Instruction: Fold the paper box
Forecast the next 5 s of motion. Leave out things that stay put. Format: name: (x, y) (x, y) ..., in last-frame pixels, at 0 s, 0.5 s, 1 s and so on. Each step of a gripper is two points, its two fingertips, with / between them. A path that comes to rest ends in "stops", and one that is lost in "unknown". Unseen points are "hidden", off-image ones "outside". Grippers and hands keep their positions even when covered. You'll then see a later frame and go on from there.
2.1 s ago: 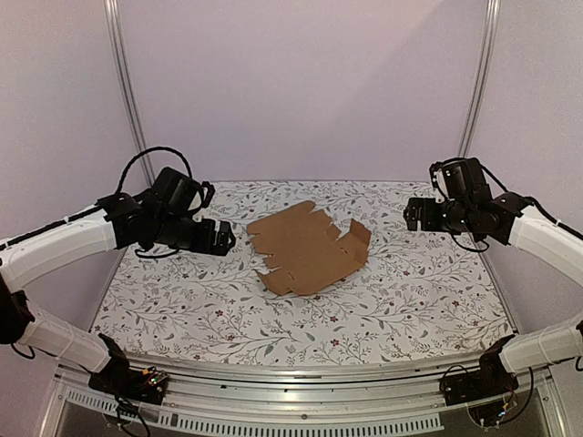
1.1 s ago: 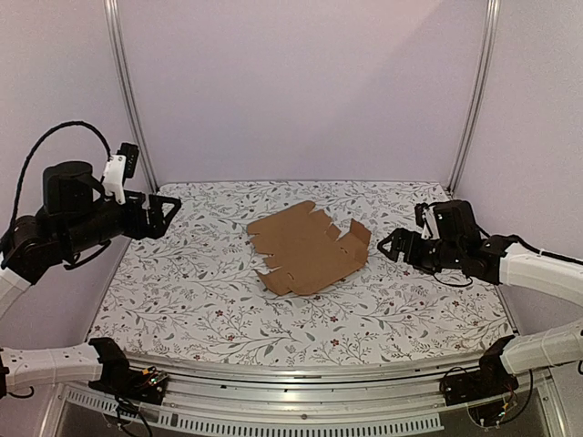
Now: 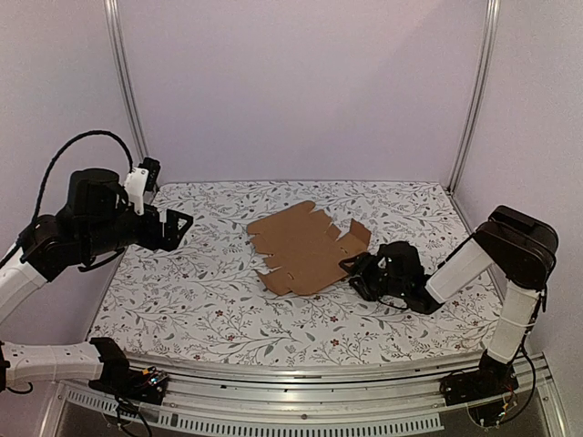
brown cardboard box blank: (306, 249) (306, 249) (305, 247) (303, 242) (302, 221) (303, 203) (320, 230) (317, 253) (314, 265) (312, 271) (311, 274)
robot's left gripper: (157, 211)/(192, 220) (157, 212)/(192, 220) (158, 212)/(192, 220) (158, 212)/(192, 220) (156, 211)/(191, 219) (157, 208)/(191, 216) (180, 184)/(208, 193) (216, 191)/(246, 217) (244, 192)/(269, 227) (263, 186)/(284, 214) (276, 199)/(285, 211)
robot's right gripper: (341, 263)/(350, 280) (339, 264)/(345, 276) (340, 268)/(342, 272) (341, 255)/(341, 255) (340, 224)/(340, 224) (346, 193)/(347, 193) (360, 198)/(360, 198) (352, 219)/(353, 219) (349, 227)/(349, 227) (347, 233)/(347, 232) (346, 234)/(346, 234)

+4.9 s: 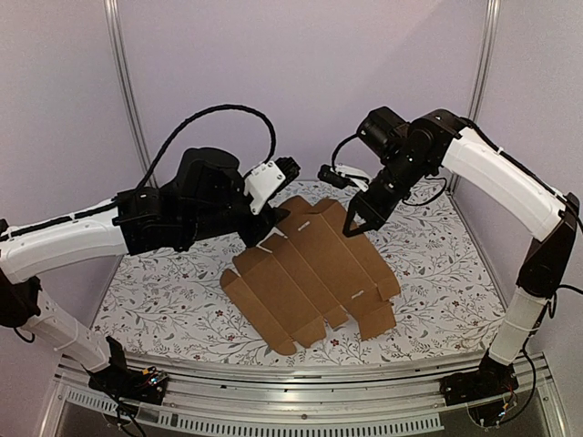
brown cardboard box blank: (311, 274) (310, 275) (305, 279) (302, 280) (300, 280) (300, 280) (303, 285) (308, 293) (303, 307) (297, 318) (295, 320)
robot's left gripper: (275, 197)/(287, 213) (280, 206)/(280, 206) (259, 215)/(259, 215) (240, 225)/(241, 225) (229, 227)/(229, 227) (228, 229)/(228, 229) (215, 225)/(231, 233) (200, 218)/(227, 230) (217, 227)/(238, 236) (238, 240)/(250, 243) (249, 253)/(249, 253)
robot's right gripper: (346, 235)/(346, 234) (345, 236)/(346, 235) (345, 234)/(353, 221) (338, 236)/(342, 219) (327, 234)/(329, 221) (322, 232)/(322, 231) (321, 230)/(321, 229) (315, 245)/(315, 244) (308, 260)/(308, 260) (303, 270)/(303, 270) (301, 271)/(301, 271)

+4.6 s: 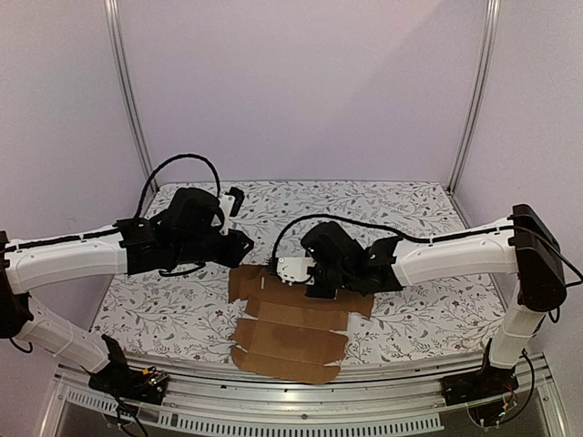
brown cardboard box blank: (296, 320) (294, 320) (292, 320) (290, 320) (289, 318) (291, 315) (289, 313) (288, 311) (290, 312) (292, 314) (293, 317)
robot's left gripper: (245, 243)/(252, 244) (249, 257)/(249, 257) (254, 272)/(255, 272) (252, 268)/(253, 268) (229, 258)/(230, 258) (208, 278)/(208, 278) (217, 271)/(217, 271) (231, 270)/(231, 270) (239, 274)/(239, 274) (241, 277)/(241, 277) (243, 288)/(244, 289)
robot's right gripper: (302, 271)/(302, 271) (301, 270)/(301, 270) (299, 269)/(299, 269) (301, 271)/(301, 270) (300, 272)/(300, 271) (297, 273)/(297, 272) (290, 276)/(290, 275) (290, 275)/(290, 274) (291, 276)/(291, 276) (292, 276)/(292, 275) (292, 282)/(292, 282)

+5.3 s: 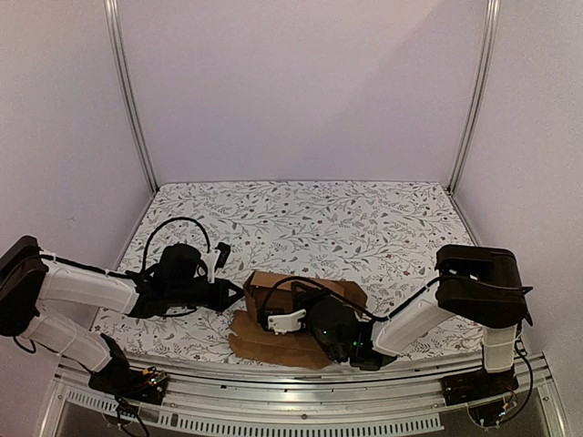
robot's left gripper: (242, 293)/(244, 293) (243, 296)/(246, 298) (245, 294)/(249, 296) (249, 295)/(254, 298) (254, 296)/(260, 299) (255, 294)/(262, 298) (257, 290)/(261, 292) (260, 287)/(261, 288) (271, 278)/(272, 278) (274, 279)/(275, 279) (282, 277)/(283, 278)
robot's right gripper: (294, 284)/(294, 284) (294, 285)/(294, 284) (295, 284)/(295, 284) (296, 285)/(296, 284) (296, 285)/(296, 284) (296, 287)/(296, 287) (295, 287)/(295, 285) (290, 297)/(291, 285) (283, 307)/(290, 275) (288, 308)/(298, 277) (314, 258)/(314, 258)

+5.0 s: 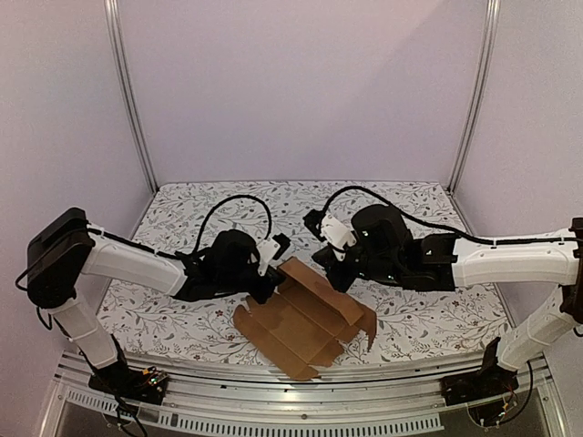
robot's left gripper: (282, 277)/(283, 278) (288, 281)/(289, 282) (291, 281)/(292, 282) (290, 281)/(294, 285) (286, 282)/(295, 289) (286, 281)/(296, 288) (289, 277)/(297, 282) (295, 279)/(295, 280) (288, 279)/(296, 284) (288, 280)/(295, 284) (294, 282)/(295, 282)
robot's right gripper: (314, 258)/(314, 258) (308, 261)/(308, 261) (301, 265)/(301, 265) (296, 267)/(296, 267) (296, 268)/(296, 267) (296, 268)/(296, 268) stops

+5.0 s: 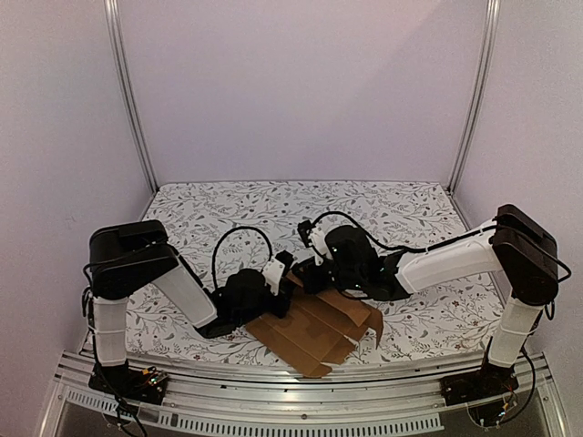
brown cardboard box blank: (312, 320) (312, 318) (312, 317) (307, 312) (299, 306) (293, 302) (294, 303) (291, 302) (290, 301) (289, 295) (287, 277)
robot's left gripper: (294, 282)/(295, 282) (289, 277)/(297, 282) (294, 276)/(295, 277) (279, 268)/(280, 269) (264, 269)/(265, 269) (254, 276)/(255, 276) (256, 279)/(257, 279) (255, 281)/(256, 281) (257, 283)/(258, 283) (257, 279)/(258, 279) (253, 265)/(254, 264)
robot's right gripper: (293, 271)/(293, 271) (293, 272)/(293, 272) (294, 272)/(294, 272) (308, 259)/(308, 259) (341, 259)/(342, 259) (341, 269)/(342, 269) (330, 278)/(330, 278) (320, 275)/(320, 275) (316, 268)/(316, 268) (325, 263)/(325, 263) (356, 255)/(356, 255)

